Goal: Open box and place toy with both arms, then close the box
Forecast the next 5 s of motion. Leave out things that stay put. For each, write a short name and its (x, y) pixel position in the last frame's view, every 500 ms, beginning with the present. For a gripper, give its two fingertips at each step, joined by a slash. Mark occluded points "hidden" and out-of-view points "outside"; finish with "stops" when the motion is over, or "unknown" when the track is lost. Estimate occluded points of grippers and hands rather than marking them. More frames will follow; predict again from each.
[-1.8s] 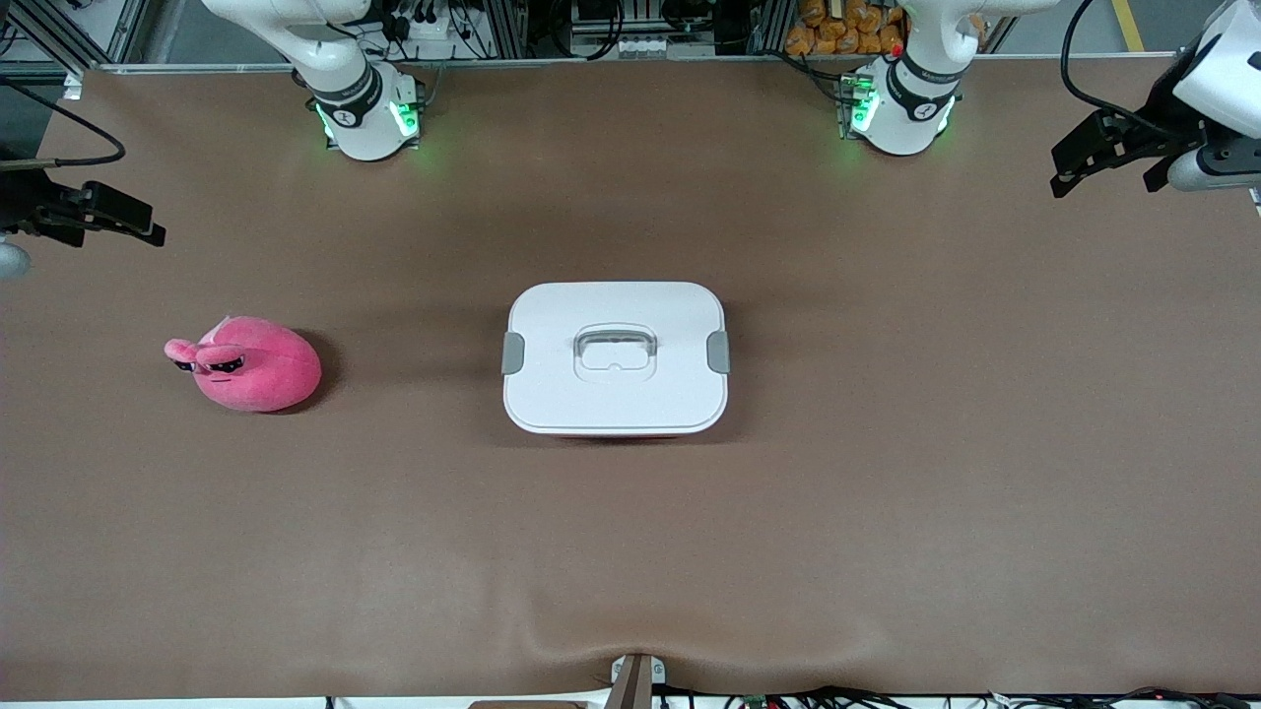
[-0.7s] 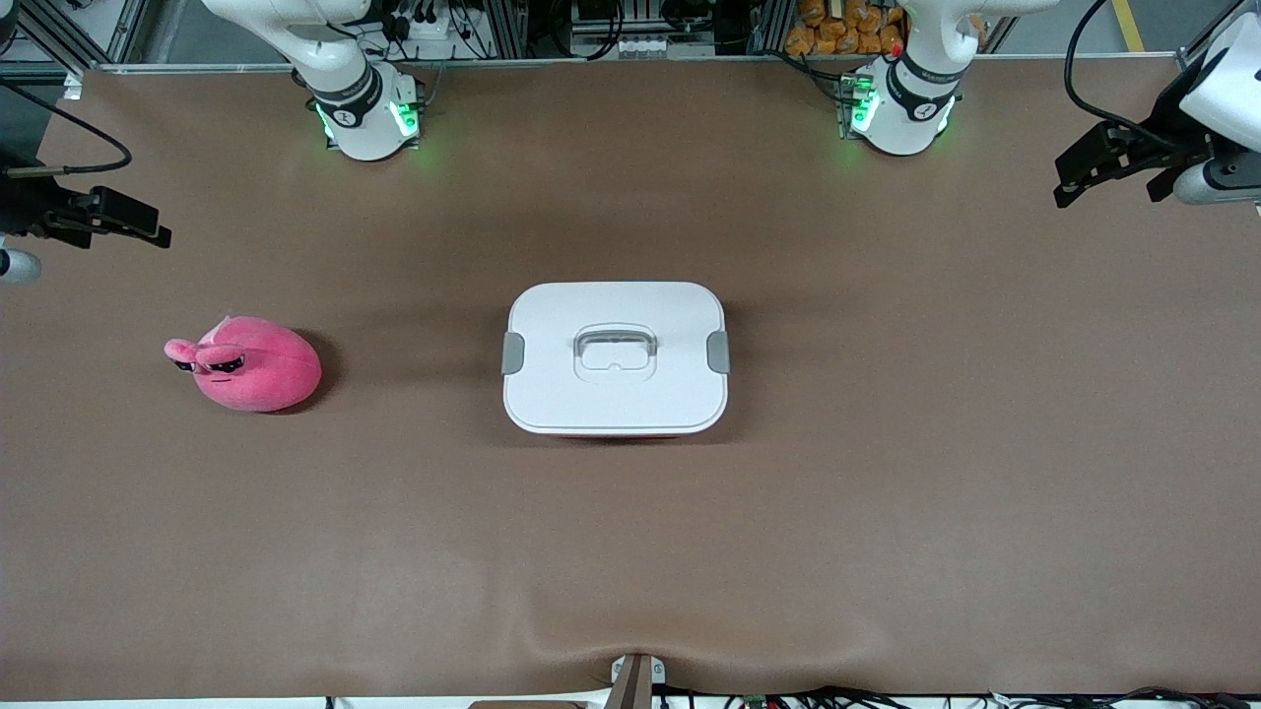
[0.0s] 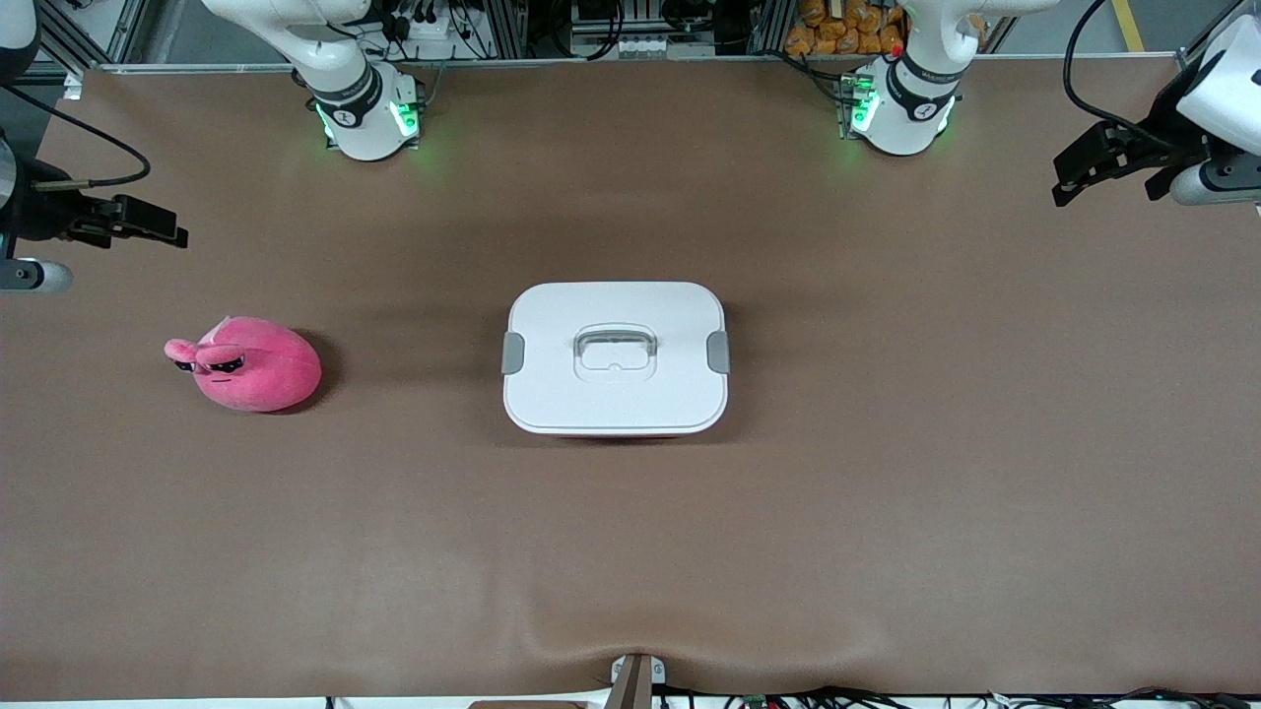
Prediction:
robot's left gripper: (1058, 200)/(1144, 195) (1059, 200)/(1144, 194) (1055, 202)/(1138, 190) (1030, 202)/(1110, 185) (950, 204)/(1024, 176) (895, 229)/(959, 192) (851, 243)/(907, 199) (809, 265)/(853, 215) (756, 286)/(789, 231) (721, 302)/(745, 245) (688, 322)/(701, 265)
robot's right gripper: (113, 239)/(184, 239) (136, 246)/(204, 244) (156, 277)/(216, 258) (183, 308)/(232, 267) (201, 337)/(239, 285) (214, 372)/(230, 314) (203, 390)/(210, 334) (211, 391)/(213, 344) (216, 386)/(216, 353) (222, 374)/(222, 367) (220, 372)/(221, 366)

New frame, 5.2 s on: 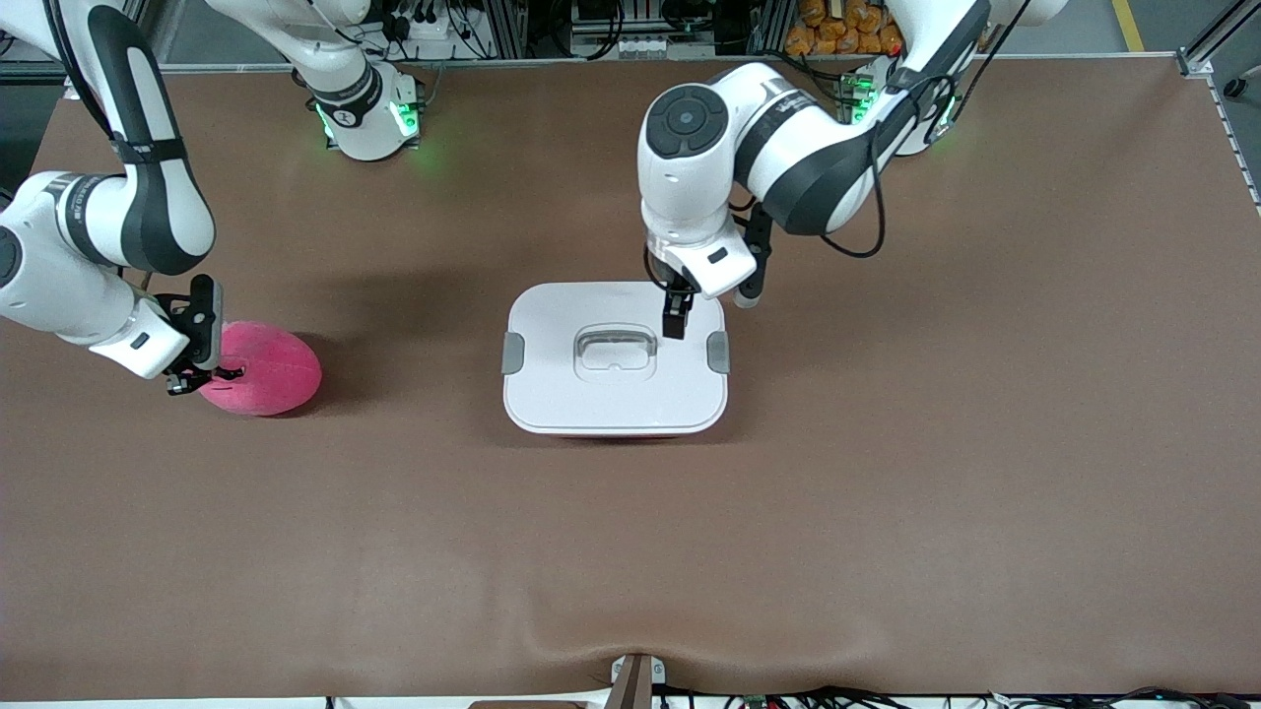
pink plush toy: (256, 368) (270, 362) (283, 348) (303, 331) (332, 320) (350, 317) (374, 305) (393, 299) (434, 301) stops
robot's left gripper: (675, 330)/(685, 274) (636, 337)/(638, 294) (622, 346)/(622, 310) (618, 351)/(617, 316) (613, 346)/(613, 315) (613, 345)/(613, 316) (613, 344)/(613, 320) (613, 342)/(613, 322) (613, 337)/(613, 328) stops
robot's right gripper: (219, 369)/(220, 363) (217, 352)/(218, 346) (228, 334)/(231, 328) (254, 310)/(259, 305) (284, 296)/(290, 292) (304, 291)/(311, 287) (325, 279)/(332, 276) (350, 271)/(357, 269) (394, 269)/(402, 268) stops

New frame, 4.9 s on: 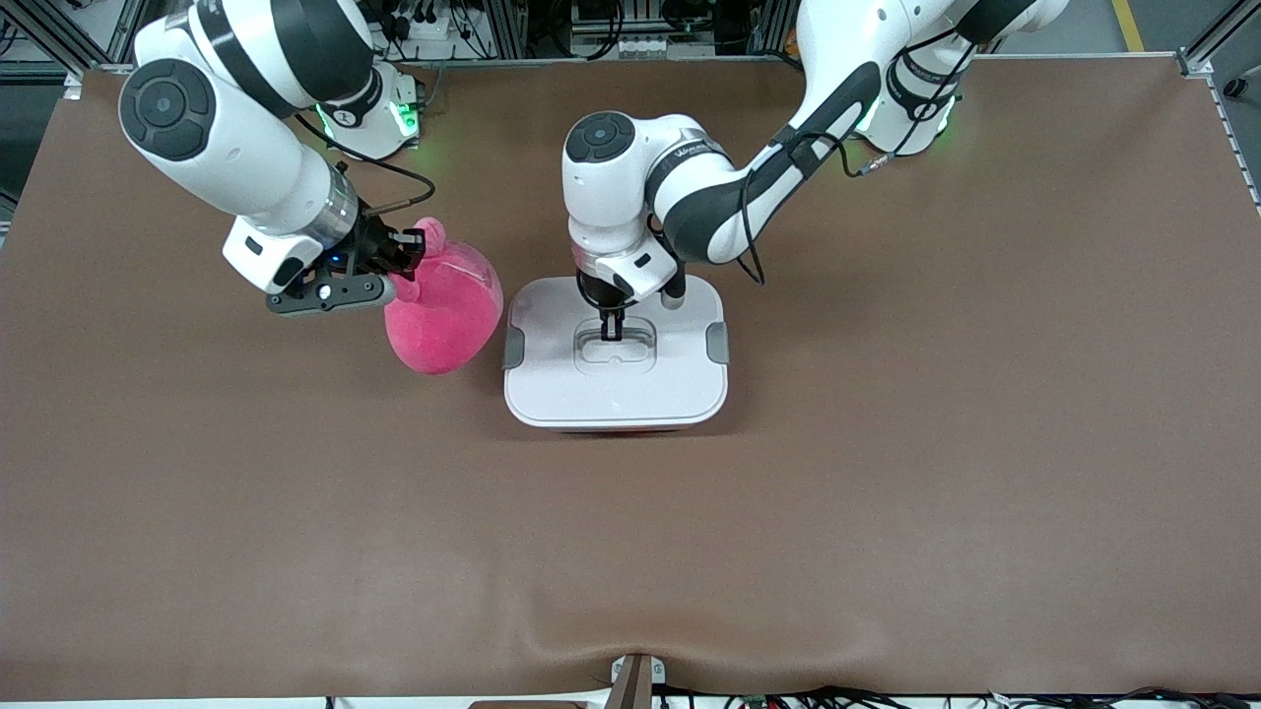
pink plush toy: (441, 303) (439, 309) (421, 316) (390, 317) (401, 313) (498, 322) (538, 321) (566, 316) (572, 323) (574, 333) (574, 345)
white box lid with handle: (617, 353) (617, 353) (613, 353) (611, 351) (647, 366) (718, 371) (783, 374) (829, 372) (894, 362) (928, 363) (932, 377)
robot's left gripper: (612, 337)/(612, 333) (612, 337)/(612, 334) (610, 339)/(610, 336) (607, 337)/(608, 333) (645, 351)/(645, 347) (715, 359)/(715, 355) (795, 366)/(795, 362) (840, 369)/(840, 364) (913, 348)/(913, 344) (951, 363)/(952, 359) (944, 379)/(944, 374)
robot's right gripper: (402, 274)/(410, 273) (397, 278)/(405, 277) (376, 287)/(384, 286) (342, 292)/(350, 290) (363, 286)/(371, 285) (462, 290)/(470, 290) (514, 292)/(522, 291) (544, 283)/(551, 282) (549, 292)/(556, 291) (551, 304)/(558, 302) (553, 309)/(560, 308)

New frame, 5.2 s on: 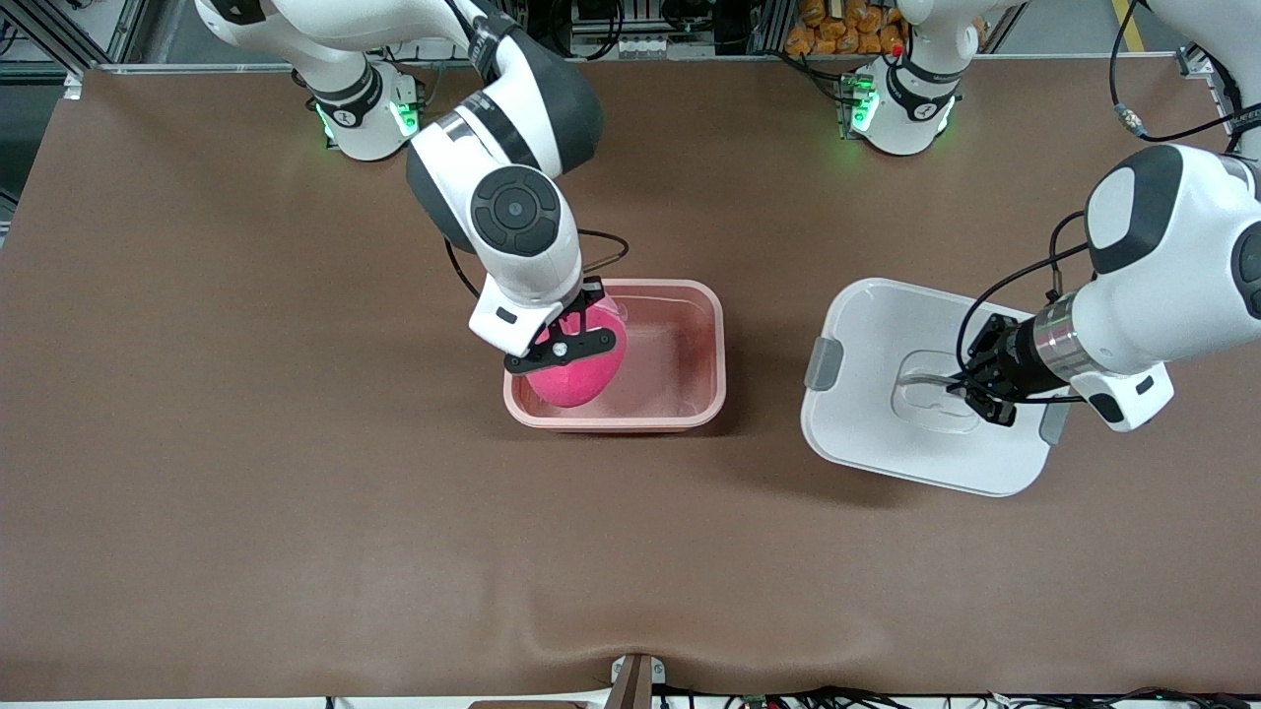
pink plush toy: (573, 351) (573, 361) (587, 364) (602, 366) (614, 365) (622, 364) (608, 362) stops
white box lid with handle: (938, 386) (936, 409) (931, 407) (924, 402) (913, 395) (902, 387) (898, 377) (891, 369) (851, 358) (790, 350) (730, 349)
robot's left gripper: (952, 389)/(953, 384) (951, 411)/(951, 407) (943, 411)/(943, 407) (937, 404)/(938, 400) (931, 397)/(932, 392) (914, 390)/(915, 386) (910, 381)/(911, 377) (911, 373)/(912, 369) (864, 360)/(864, 356) (803, 349)/(803, 344) (732, 340)/(732, 336)
robot's right gripper: (553, 315)/(560, 313) (556, 328)/(563, 326) (572, 328)/(578, 326) (608, 348)/(615, 347) (650, 347)/(657, 347) (660, 353)/(670, 352) (640, 355)/(691, 352) (600, 354)/(660, 356) (478, 358)/(546, 354) (289, 334)/(358, 328) (179, 294)/(249, 290)

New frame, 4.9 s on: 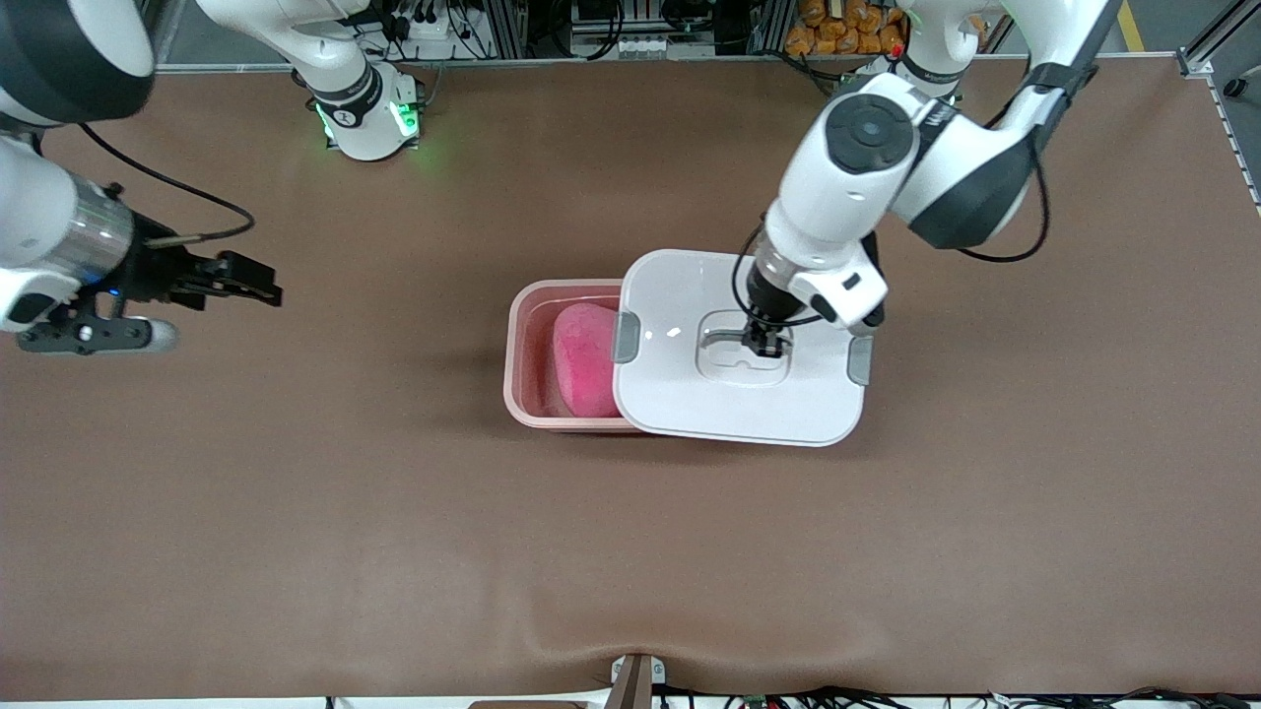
white box lid with handle: (743, 347) (690, 358) (655, 362) (632, 361) (619, 358) stops
robot's left gripper: (747, 342)/(747, 337) (688, 349)/(688, 345) (651, 351)/(651, 347) (626, 352)/(626, 348) (614, 345)/(614, 341) stops
robot's right gripper: (207, 301)/(277, 298) (101, 265)/(176, 263) (98, 232)/(176, 227) (97, 229)/(172, 224) (92, 233)/(167, 229) (84, 231)/(161, 223) (75, 222)/(154, 214) (69, 222)/(147, 214) (71, 234)/(149, 228) (85, 237)/(162, 230) (95, 239)/(173, 230)

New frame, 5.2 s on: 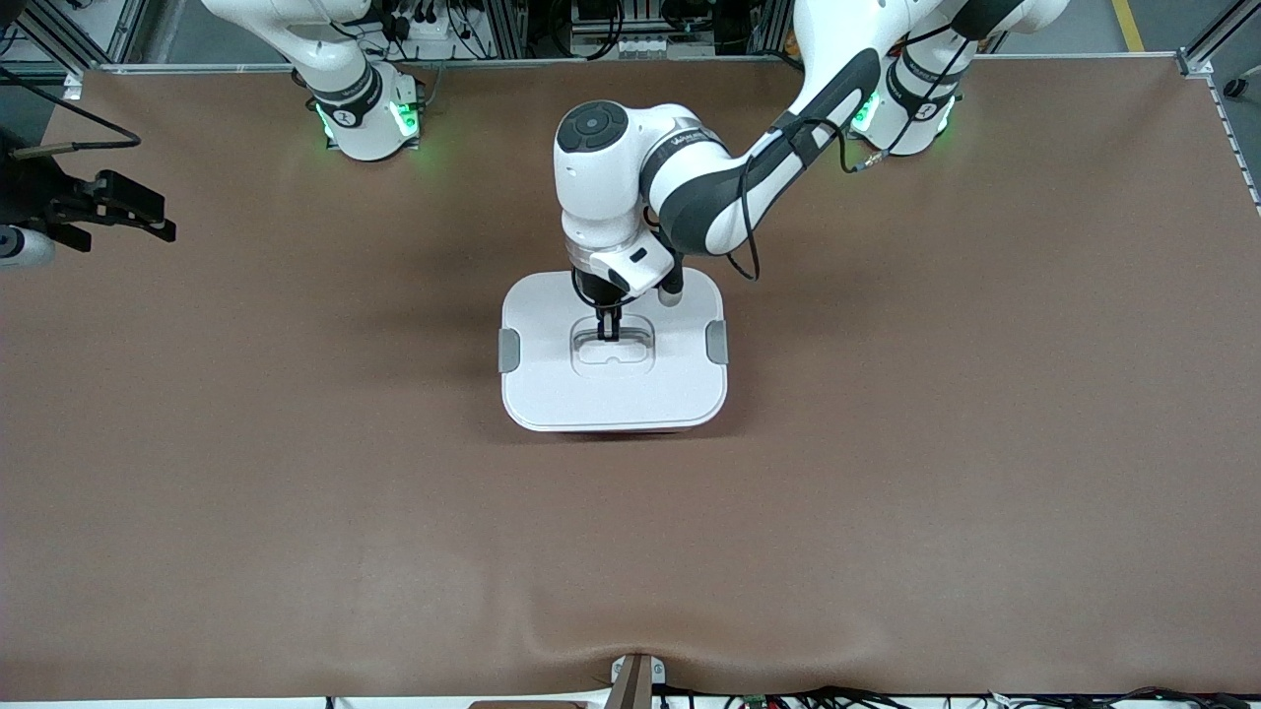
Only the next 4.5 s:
robot's left gripper: (610, 337)/(610, 334) (609, 335)/(609, 331) (608, 331)/(608, 328) (606, 327)/(606, 323) (609, 329)/(609, 326) (610, 330)/(610, 327) (611, 334)/(611, 325) (611, 353)/(611, 308) (637, 333)/(645, 280) (711, 314)/(743, 258)
robot's right gripper: (93, 242)/(172, 233) (88, 251)/(167, 242) (84, 254)/(164, 245) (89, 255)/(167, 245) (92, 255)/(171, 245) (119, 253)/(198, 244) (117, 252)/(196, 246) (104, 251)/(182, 248) (87, 248)/(168, 246) (73, 244)/(153, 245)

